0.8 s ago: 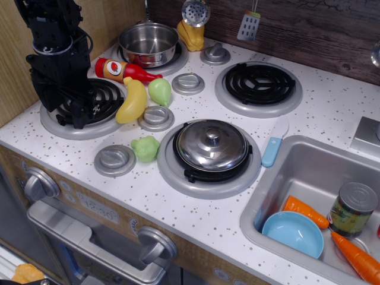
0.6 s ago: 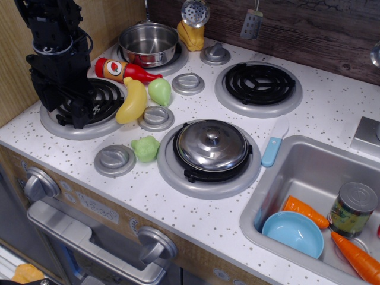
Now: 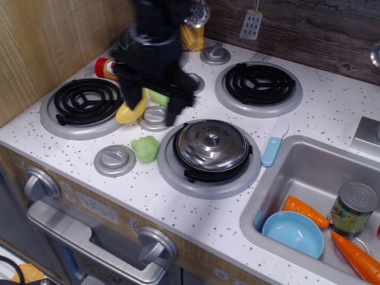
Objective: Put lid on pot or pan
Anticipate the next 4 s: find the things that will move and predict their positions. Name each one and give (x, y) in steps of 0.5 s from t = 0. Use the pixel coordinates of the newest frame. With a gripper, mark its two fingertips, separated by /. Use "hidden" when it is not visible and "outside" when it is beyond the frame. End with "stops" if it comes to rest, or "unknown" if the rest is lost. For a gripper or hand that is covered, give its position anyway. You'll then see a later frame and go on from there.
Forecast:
shiny steel lid: (212, 145) (212, 145) (212, 145) (211, 144) (209, 142) (192, 129) (152, 80) (133, 47) (138, 39)
black robot gripper: (132, 109)/(169, 126) (171, 114)/(209, 129) (184, 126)/(222, 139) (190, 135)/(224, 147) (197, 137)/(216, 144) (184, 125)/(196, 130) (145, 75)/(156, 80) (128, 43)/(137, 47) (133, 35)/(142, 39)

